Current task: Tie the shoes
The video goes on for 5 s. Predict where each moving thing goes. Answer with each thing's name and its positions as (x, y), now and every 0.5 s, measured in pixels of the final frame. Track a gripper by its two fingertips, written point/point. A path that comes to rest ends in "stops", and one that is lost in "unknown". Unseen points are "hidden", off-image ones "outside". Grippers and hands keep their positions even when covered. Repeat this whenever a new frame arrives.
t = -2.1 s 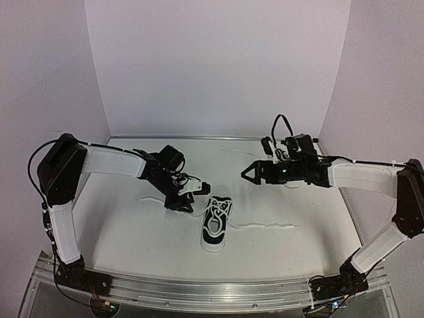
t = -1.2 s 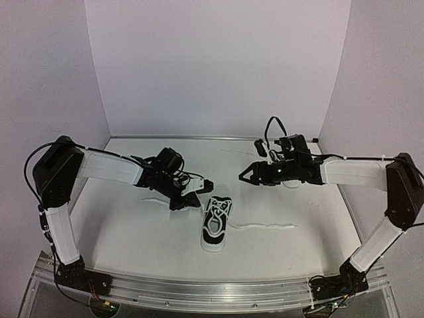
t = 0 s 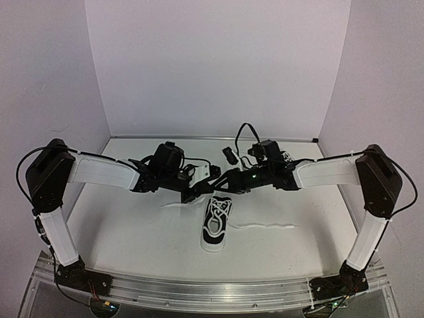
left gripper: (213, 191)/(213, 190) (213, 191)/(213, 189) (209, 193)/(206, 182) (215, 196)/(210, 181) (222, 199)/(218, 185) (222, 195)/(222, 192) (224, 196)/(224, 194) (224, 197)/(224, 195) (224, 202)/(220, 189) (229, 205)/(227, 197) (224, 203)/(223, 199)
right gripper: (213, 189)/(212, 186) (213, 191)/(213, 189) (215, 189)/(215, 187) (217, 188)/(217, 186) (218, 188)/(218, 186) (219, 188)/(219, 186) (218, 186)/(218, 184) (220, 191)/(220, 189) (223, 191)/(223, 189) (227, 193)/(227, 191) (229, 193)/(229, 191)

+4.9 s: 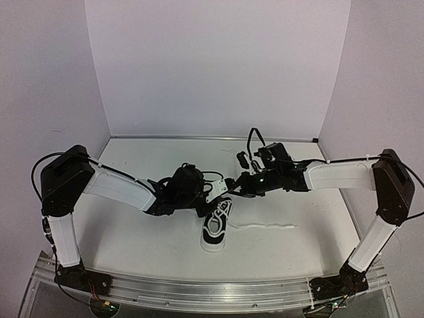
white shoelace: (229, 214) (229, 214) (228, 214) (227, 213) (225, 212) (225, 211) (222, 210) (219, 209) (216, 207) (210, 209) (210, 209)
left gripper: (224, 203)/(223, 199) (225, 203)/(224, 200) (226, 205)/(226, 201) (227, 205)/(226, 202) (227, 205)/(227, 202) (227, 209)/(227, 206) (226, 210)/(226, 208) (223, 211)/(223, 208) (221, 211)/(221, 209) (219, 205)/(218, 201) (219, 203)/(219, 201)
right gripper: (228, 193)/(228, 191) (233, 192)/(233, 190) (260, 218)/(260, 216) (263, 219)/(263, 216) (256, 209)/(256, 207) (253, 201)/(253, 199) (246, 188)/(246, 186) (237, 174)/(237, 172) (229, 160)/(228, 157) (227, 193)/(227, 190) (217, 200)/(215, 197)

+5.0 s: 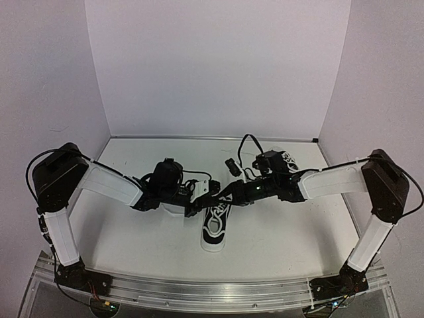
left gripper: (219, 203)/(219, 201) (218, 202)/(217, 199) (218, 202)/(217, 199) (217, 206)/(218, 198) (201, 200)/(199, 188) (187, 213)/(185, 202) (183, 211)/(182, 208) (186, 191)/(185, 190) (196, 215)/(196, 214) (228, 225)/(228, 223) (253, 223)/(253, 219)

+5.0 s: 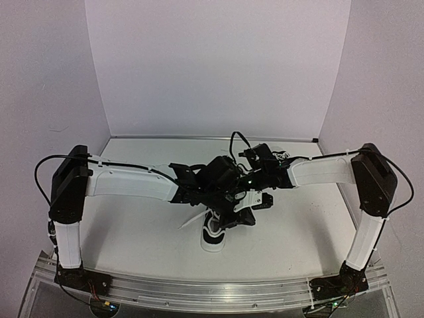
left gripper: (255, 224)/(255, 221) (228, 209)/(226, 198) (205, 191)/(199, 181) (201, 189)/(192, 177) (213, 195)/(208, 183) (214, 205)/(212, 194) (214, 206)/(212, 196) (216, 207)/(215, 200) (213, 208)/(213, 205) (211, 210)/(211, 208) (208, 212)/(208, 210)
right gripper: (221, 197)/(221, 194) (219, 197)/(218, 194) (197, 204)/(197, 201) (205, 188)/(204, 185) (220, 196)/(219, 193) (218, 204)/(218, 201) (217, 205)/(217, 201) (217, 205)/(217, 202) (218, 205)/(218, 202) (220, 205)/(220, 202) (222, 206)/(222, 202)

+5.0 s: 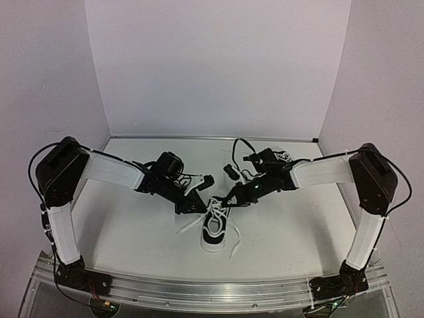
left gripper: (207, 212)/(207, 210) (209, 205)/(208, 196) (218, 209)/(218, 201) (220, 212)/(220, 205) (220, 213)/(221, 206) (220, 212)/(221, 206) (220, 212)/(220, 206) (220, 211)/(221, 206) (221, 211)/(221, 207) (219, 210)/(219, 206) (220, 207)/(220, 203)

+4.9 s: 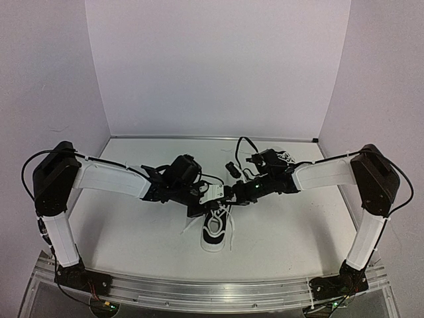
left gripper: (219, 207)/(219, 203) (222, 206)/(221, 203) (221, 206)/(220, 203) (222, 203)/(221, 201) (222, 203)/(223, 200) (222, 205)/(224, 199) stops

